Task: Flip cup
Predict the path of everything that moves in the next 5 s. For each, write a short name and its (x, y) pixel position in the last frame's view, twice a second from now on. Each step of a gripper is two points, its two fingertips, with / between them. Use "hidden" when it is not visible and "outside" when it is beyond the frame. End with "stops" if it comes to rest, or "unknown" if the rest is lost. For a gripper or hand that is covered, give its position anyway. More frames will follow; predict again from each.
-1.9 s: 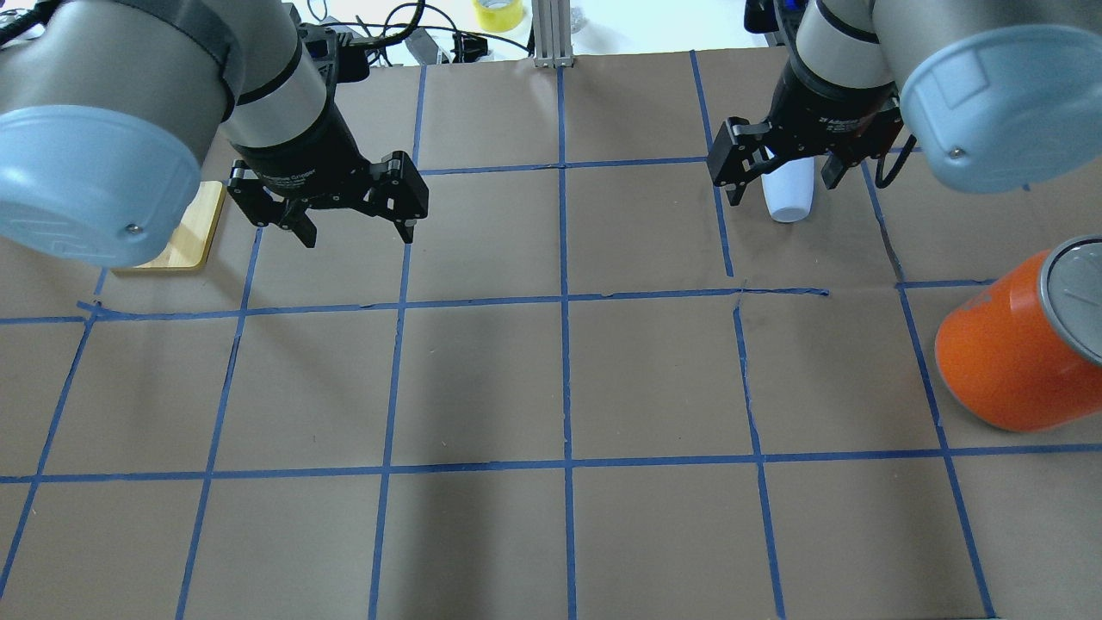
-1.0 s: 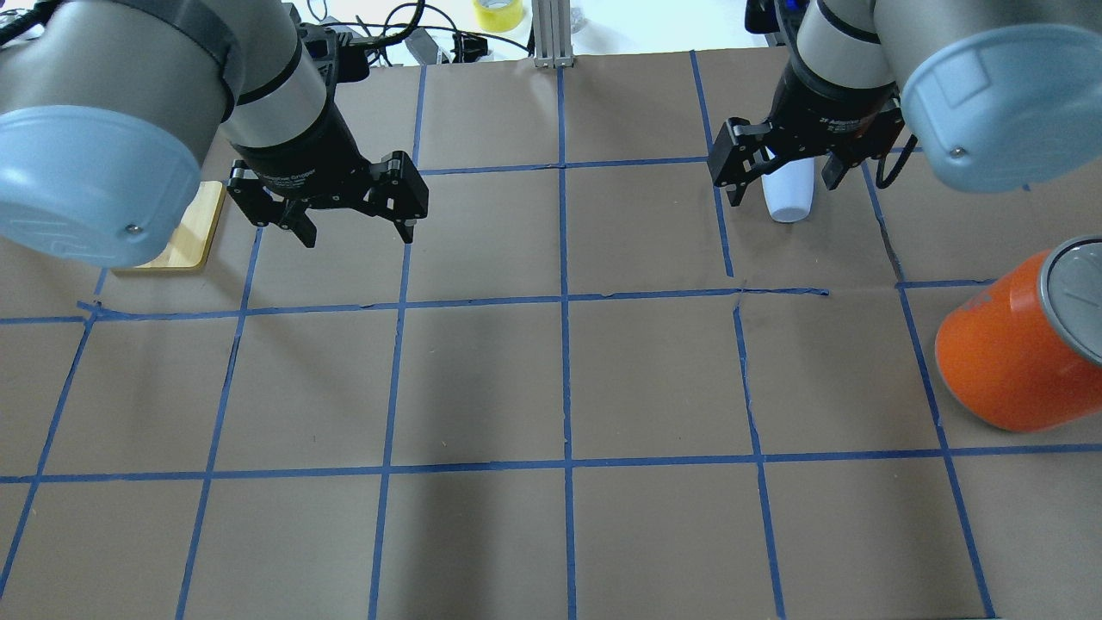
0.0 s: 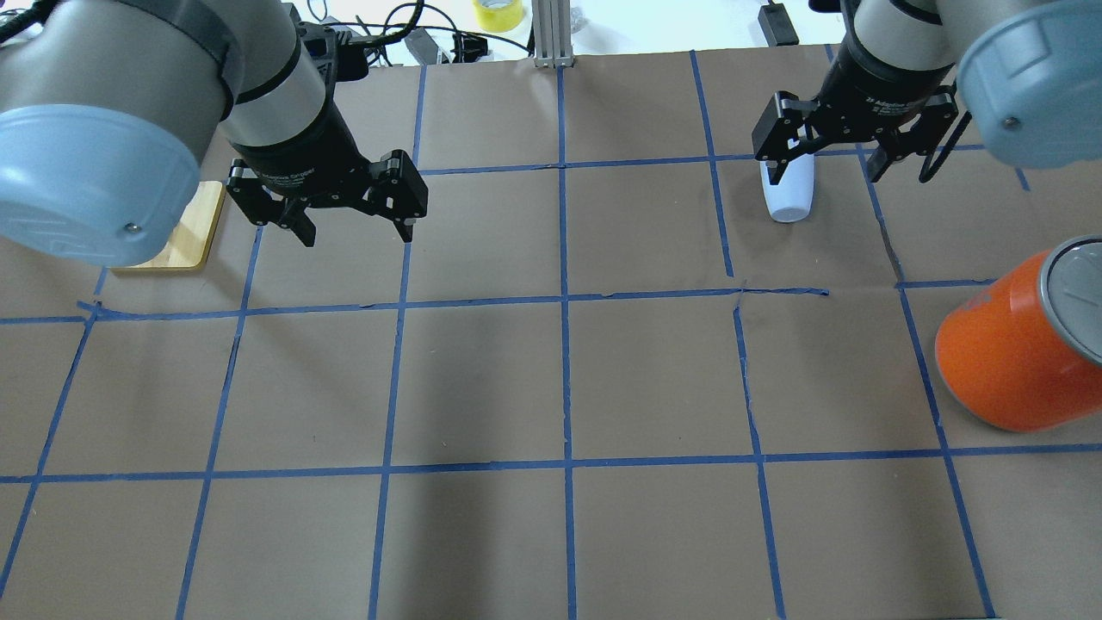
pale blue cup: (787, 184) (787, 184) (787, 184) (787, 184) (787, 184) (785, 184) (782, 183) (772, 180) (718, 161) (644, 152) (525, 197)
robot's right gripper: (776, 177)/(867, 175) (777, 175)/(868, 173) (791, 180)/(882, 175) (781, 170)/(857, 164) (777, 171)/(843, 174) (762, 182)/(822, 192) (756, 181)/(814, 192) (758, 179)/(808, 188) (740, 158)/(789, 159) (635, 170)/(679, 149) (531, 229)/(561, 191)

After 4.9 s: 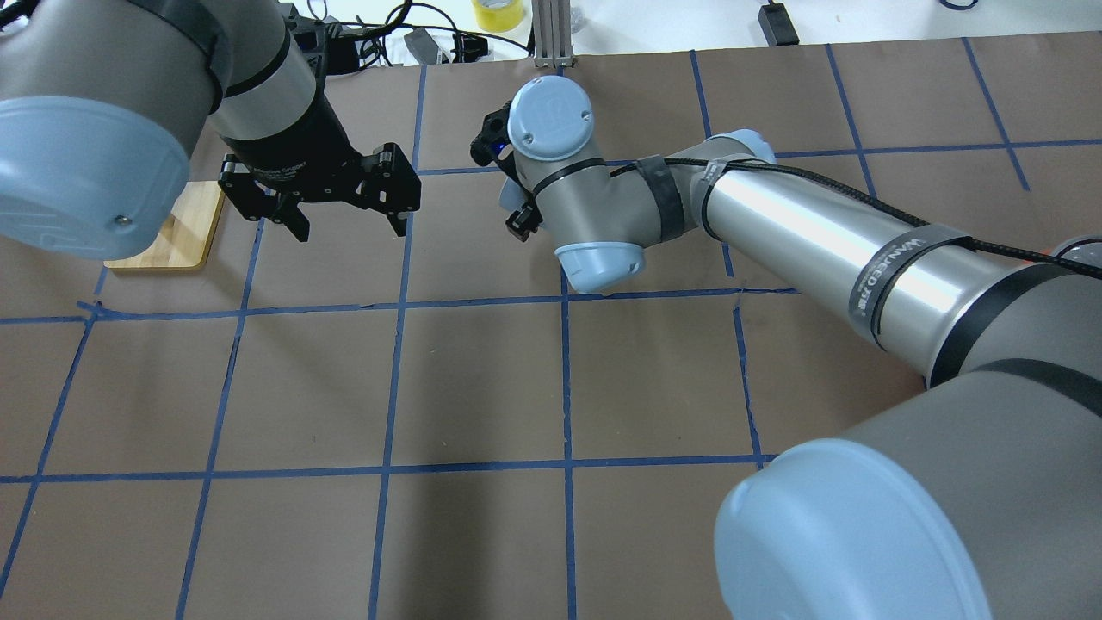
pale blue cup: (529, 191) (503, 235) (493, 256) stops
robot's left gripper: (311, 235)/(400, 228) (311, 234)/(400, 228) (310, 235)/(399, 229) (311, 236)/(400, 230) (311, 236)/(399, 230) (311, 236)/(400, 230) (311, 236)/(400, 230) (309, 229)/(397, 221) (337, 197)/(410, 180) (367, 195)/(424, 171) (404, 210)/(451, 184)
robot's right gripper: (539, 223)/(571, 186) (514, 259)/(525, 213) (504, 279)/(505, 232) (497, 285)/(498, 239) (493, 289)/(495, 234) (496, 271)/(503, 214) (560, 226)/(586, 174) (682, 173)/(729, 134) (729, 157)/(796, 143) (757, 164)/(834, 158) (755, 161)/(833, 163)

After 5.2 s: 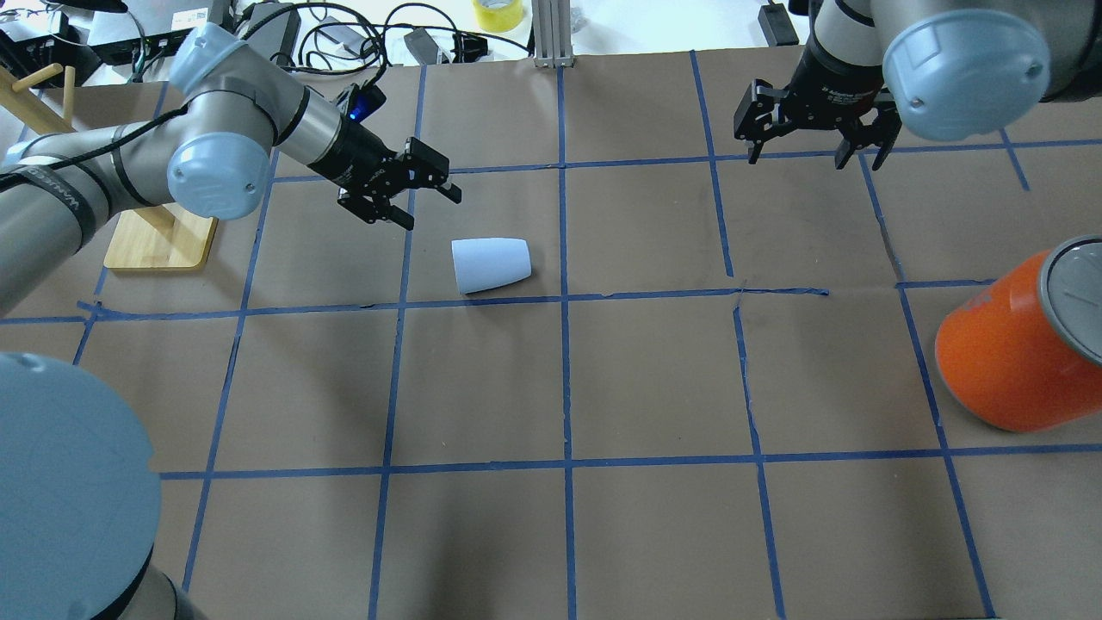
pale blue cup: (491, 263) (491, 263) (490, 261) (486, 249) (479, 230) (473, 213) (472, 209) (474, 208) (483, 211) (528, 221) (576, 240)
robot's left gripper: (416, 225)/(459, 199) (454, 259)/(486, 234) (484, 261)/(499, 247) (491, 230)/(494, 227) (487, 199)/(490, 197) (495, 204)/(498, 203) (492, 203)/(496, 202) (499, 208)/(503, 208) (501, 209)/(505, 209) (532, 212)/(536, 211) (602, 234)/(606, 233)
robot's right gripper: (757, 157)/(836, 162) (764, 168)/(850, 174) (769, 170)/(858, 176) (767, 178)/(855, 184) (766, 185)/(853, 190) (766, 187)/(853, 192) (769, 195)/(856, 199) (769, 195)/(856, 200) (768, 199)/(855, 203) (768, 202)/(855, 206) (766, 210)/(853, 213)

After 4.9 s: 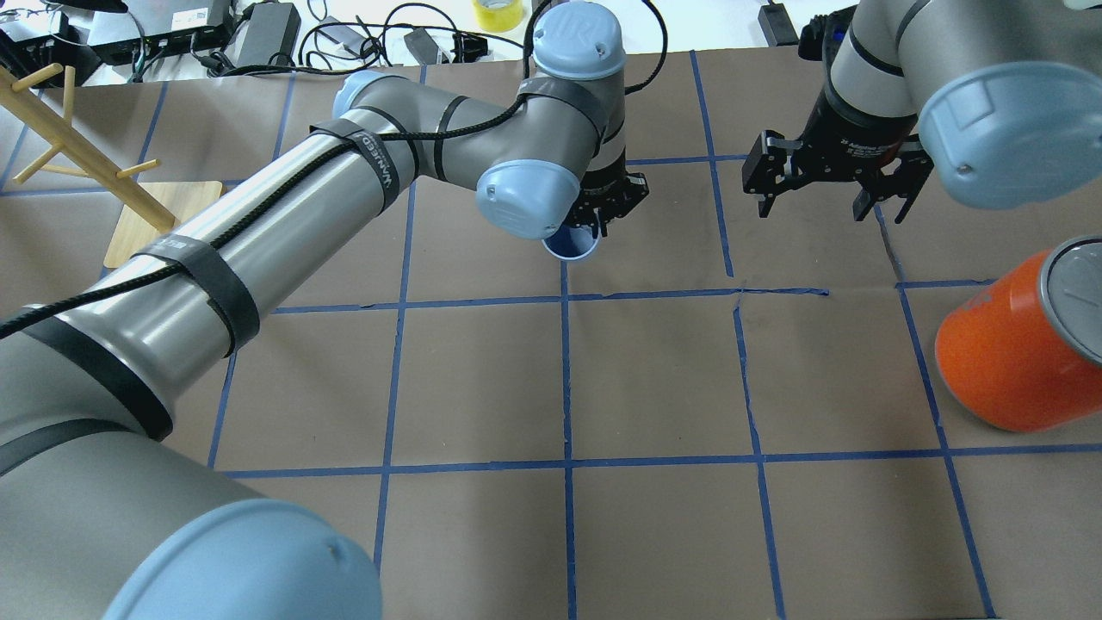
pale blue cup: (572, 236) (587, 250) (581, 245) (492, 182) (365, 184) (327, 194) (320, 201) stops
robot's left gripper: (594, 230)/(598, 230) (617, 253)/(620, 252) (613, 249)/(616, 247) (518, 179)/(522, 178) (388, 178)/(392, 178) (339, 194)/(343, 194) (341, 200)/(344, 200) (337, 204)/(341, 204) (313, 185)/(353, 187) (292, 127)/(365, 129) (272, 148)/(356, 152)

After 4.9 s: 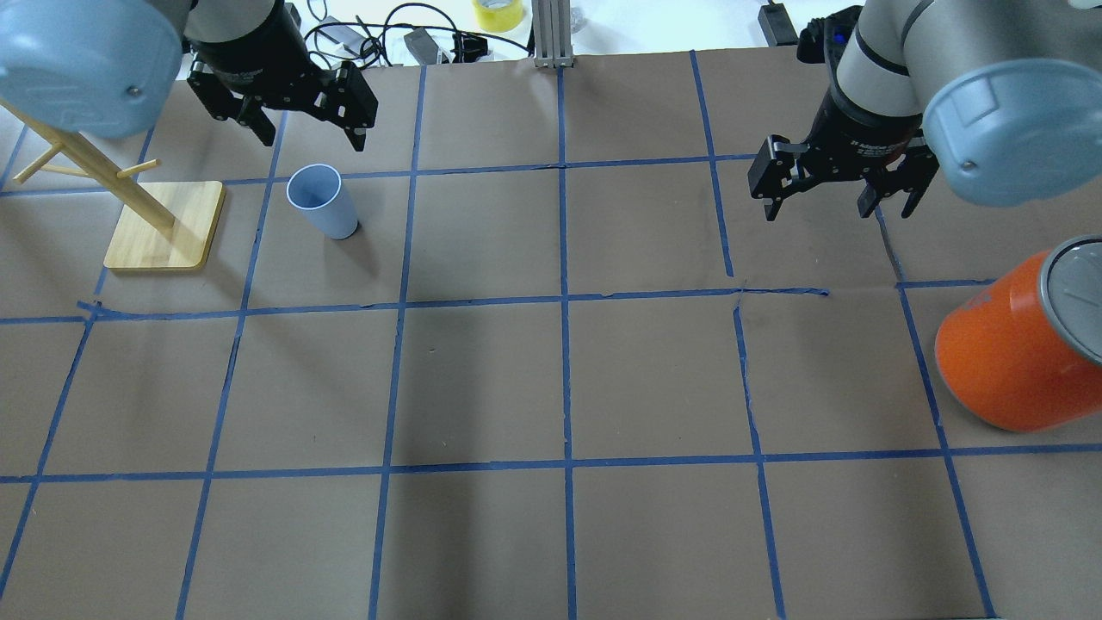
robot's left gripper: (275, 141)/(358, 144) (263, 193)/(351, 197) (261, 200)/(349, 204) (260, 201)/(349, 204) (260, 201)/(349, 203) (260, 201)/(349, 203) (260, 199)/(349, 202) (261, 199)/(350, 201) (261, 199)/(350, 201) (267, 198)/(356, 196) (270, 195)/(359, 191)

